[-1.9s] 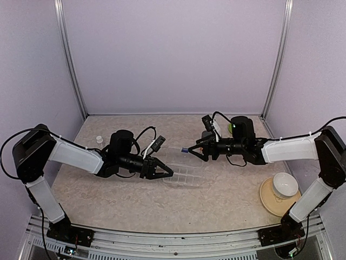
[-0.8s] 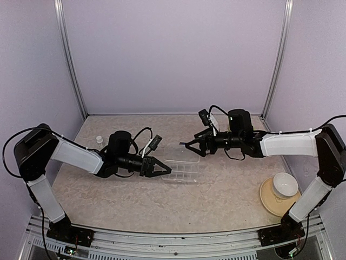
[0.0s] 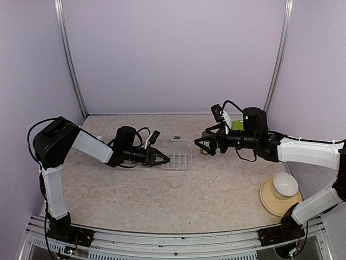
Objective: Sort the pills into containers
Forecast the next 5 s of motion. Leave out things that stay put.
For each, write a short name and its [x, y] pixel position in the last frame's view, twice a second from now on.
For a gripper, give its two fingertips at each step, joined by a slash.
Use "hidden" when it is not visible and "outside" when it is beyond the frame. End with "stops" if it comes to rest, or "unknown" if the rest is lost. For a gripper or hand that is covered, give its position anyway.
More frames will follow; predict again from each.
clear plastic pill organizer: [177, 154] [178, 159] [176, 161] stops
robot's left gripper: [167, 161]/[169, 160] [167, 163]/[170, 162] [164, 166]/[170, 163] [163, 171]/[169, 168] [153, 168]/[163, 165] [126, 145]/[143, 140] [100, 129]/[118, 122] [88, 133]/[106, 126] [90, 138]/[106, 132] [92, 139]/[106, 134] [94, 138]/[104, 135]
robot's right gripper: [196, 141]/[207, 131] [197, 143]/[208, 132] [197, 143]/[208, 132] [196, 144]/[207, 133] [196, 144]/[207, 134] [199, 146]/[213, 136] [202, 143]/[217, 135] [202, 144]/[217, 137] [200, 147]/[215, 140] stops

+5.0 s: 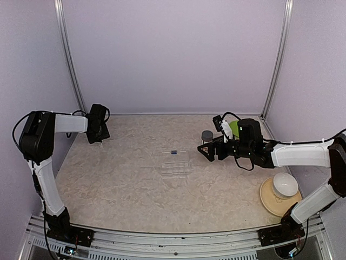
small white pill bottle: [100, 142] [100, 142] [104, 141] [136, 135] [174, 141] [183, 150] [183, 152] [182, 152] [183, 151] [184, 149] [186, 145]
white bottle cap: hidden hidden hidden hidden [170, 136] [179, 143] [179, 145] [178, 146] [179, 144] [180, 143] [182, 139]
robot's left gripper: [94, 138]/[104, 135] [96, 139]/[102, 137] [98, 139]/[103, 137] [132, 126]/[137, 125] [172, 133]/[175, 136] [181, 140]/[181, 145] [181, 144]/[182, 149] [180, 143]/[181, 149] [180, 142]/[181, 147] [181, 141]/[182, 146] [183, 137]/[185, 140]
robot's right gripper: [199, 148]/[213, 141] [199, 148]/[213, 141] [198, 149]/[212, 141] [194, 157]/[199, 144] [195, 165]/[191, 147] [194, 163]/[188, 146] [186, 159]/[181, 150] [184, 158]/[181, 152] [183, 159]/[180, 151] [182, 157]/[181, 152] [184, 152]/[185, 146]

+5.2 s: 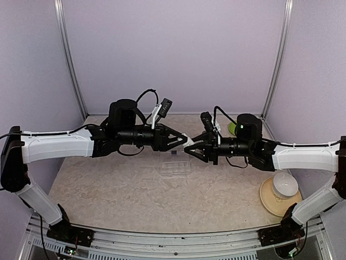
small white pill bottle: [188, 143] [187, 141] [182, 145] [181, 146] [182, 144] [184, 139] [182, 143] [179, 148] [179, 147] [181, 144] [181, 144]
white bottle cap: [183, 137] [182, 134] [178, 138] [176, 139] [176, 137] [179, 133] [177, 136] [174, 140] [174, 139] [173, 136] [171, 135]
robot's left gripper: [182, 136]/[186, 139] [178, 132]/[187, 137] [183, 128]/[188, 134] [185, 130]/[188, 136] [181, 132]/[184, 138] [176, 131]/[179, 137] [174, 129]/[179, 134] [179, 131]/[183, 137] [179, 132]/[182, 136] [176, 132]/[179, 135] [175, 131]/[177, 133]
robot's right gripper: [185, 150]/[187, 144] [184, 147]/[185, 141] [178, 150]/[180, 145] [176, 149]/[178, 145] [177, 147]/[180, 143] [182, 141]/[185, 138] [178, 151]/[180, 147] [175, 153]/[177, 148] [175, 151]/[177, 147] [177, 147]/[180, 143] [177, 147]/[180, 143]

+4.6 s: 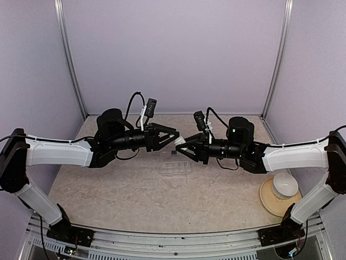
small white pill bottle: [181, 144] [181, 144] [182, 145] [186, 148] [190, 151] [194, 150] [199, 152] [197, 160] [197, 164] [197, 167] [196, 168]
white bottle cap: [172, 135] [171, 135] [165, 132] [153, 136] hidden hidden hidden hidden hidden hidden hidden
robot's left gripper: [176, 132]/[179, 135] [175, 131]/[177, 133] [168, 126]/[170, 127] [154, 135]/[158, 135] [136, 149]/[142, 149] [134, 159]/[140, 159] [132, 160]/[143, 160] [131, 155]/[148, 154] [133, 146]/[153, 145] [137, 147]/[156, 149] [140, 152]/[158, 155]
robot's right gripper: [177, 147]/[180, 143] [177, 147]/[180, 143] [178, 149]/[181, 145] [184, 154]/[187, 148] [187, 156]/[190, 151] [192, 157]/[195, 151] [196, 157]/[199, 152] [194, 164]/[197, 159] [194, 172]/[197, 167] stops

